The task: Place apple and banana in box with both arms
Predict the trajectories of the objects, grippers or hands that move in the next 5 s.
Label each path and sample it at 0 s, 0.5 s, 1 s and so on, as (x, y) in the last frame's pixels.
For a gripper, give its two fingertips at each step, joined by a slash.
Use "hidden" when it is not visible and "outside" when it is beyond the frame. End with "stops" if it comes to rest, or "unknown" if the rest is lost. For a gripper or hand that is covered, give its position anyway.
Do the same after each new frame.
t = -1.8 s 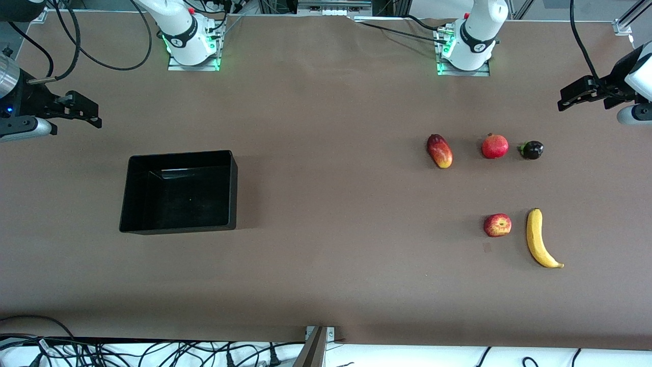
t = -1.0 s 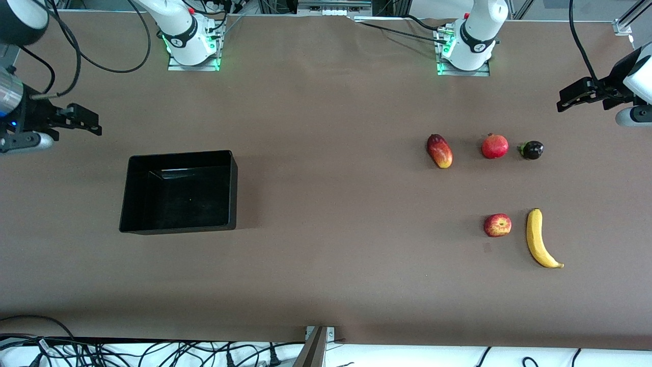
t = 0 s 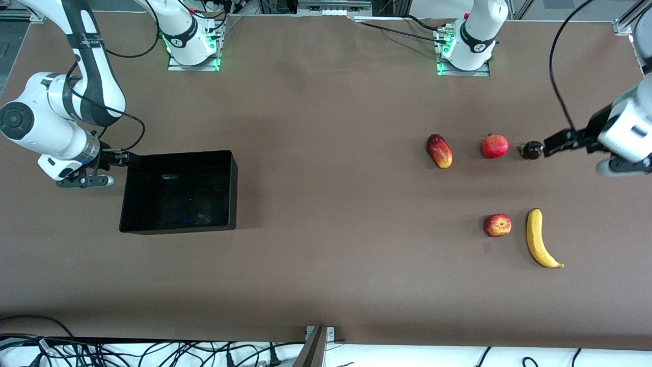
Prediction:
black plastic box: (179, 192) (178, 192) (178, 192) (193, 198) (241, 204) (308, 199) (357, 195) (380, 193) stops
red-yellow apple: (497, 224) (497, 224) (497, 224) (497, 224) (496, 225) (493, 216) (476, 199) (450, 183) (429, 181) (389, 177) hidden
robot's left gripper: (545, 154)/(585, 150) (515, 217)/(548, 213) (499, 236)/(528, 232) (487, 239)/(514, 236) (484, 232)/(509, 229) (485, 230)/(504, 227) (474, 203)/(495, 199) (436, 190)/(455, 183) (424, 189)/(444, 182) (378, 181)/(397, 176) (359, 172)/(377, 168)
robot's right gripper: (109, 167)/(138, 166) (111, 176)/(139, 175) (123, 178)/(137, 178) (141, 187)/(142, 187) (187, 191)/(188, 191) (258, 183)/(260, 183) (311, 176)/(312, 176) (329, 174)/(331, 174) (319, 179)/(338, 179) (229, 192)/(262, 194) (163, 174)/(197, 174)

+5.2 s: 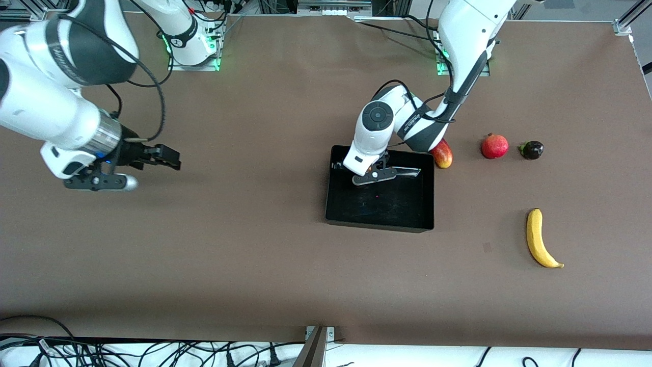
yellow banana: (539, 241) (539, 241) (539, 241) (539, 241) (539, 241) (539, 241) (540, 241) (541, 242) (522, 233) (485, 217) (447, 209)
robot's left gripper: (354, 171)/(372, 167) (350, 174)/(368, 171) (347, 173)/(372, 167) (401, 175)/(431, 166) (492, 200)/(523, 201) (515, 219)/(543, 225) (528, 222)/(555, 229) (530, 230)/(541, 233) (522, 228)/(533, 231) (468, 205)/(479, 207) (416, 187)/(427, 189)
robot's right gripper: (145, 167)/(179, 167) (102, 149)/(137, 149) (100, 139)/(136, 138) (95, 139)/(133, 138) (91, 140)/(129, 139) stops

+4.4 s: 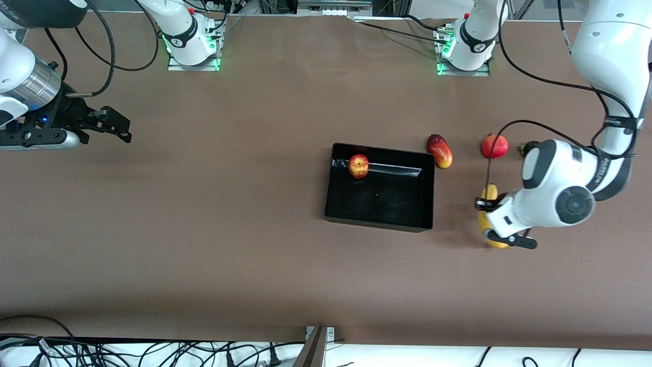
yellow banana: (491, 218) (453, 210) (416, 202) (396, 199) (400, 201) stops
robot's left gripper: (478, 207)/(489, 209) (424, 191)/(435, 192) (382, 182)/(392, 184) (382, 185)/(392, 187) (389, 192)/(398, 194) (391, 192)/(417, 192) (424, 173)/(457, 170) (524, 139)/(563, 143) (570, 105)/(615, 107) (568, 97)/(614, 100) (556, 101)/(601, 105)
robot's right gripper: (89, 141)/(127, 139) (89, 141)/(128, 140) (89, 141)/(128, 140) (89, 141)/(127, 140) (89, 141)/(127, 140) (89, 141)/(127, 140) (88, 142)/(126, 141) (87, 143)/(126, 142) (78, 143)/(117, 143) stops

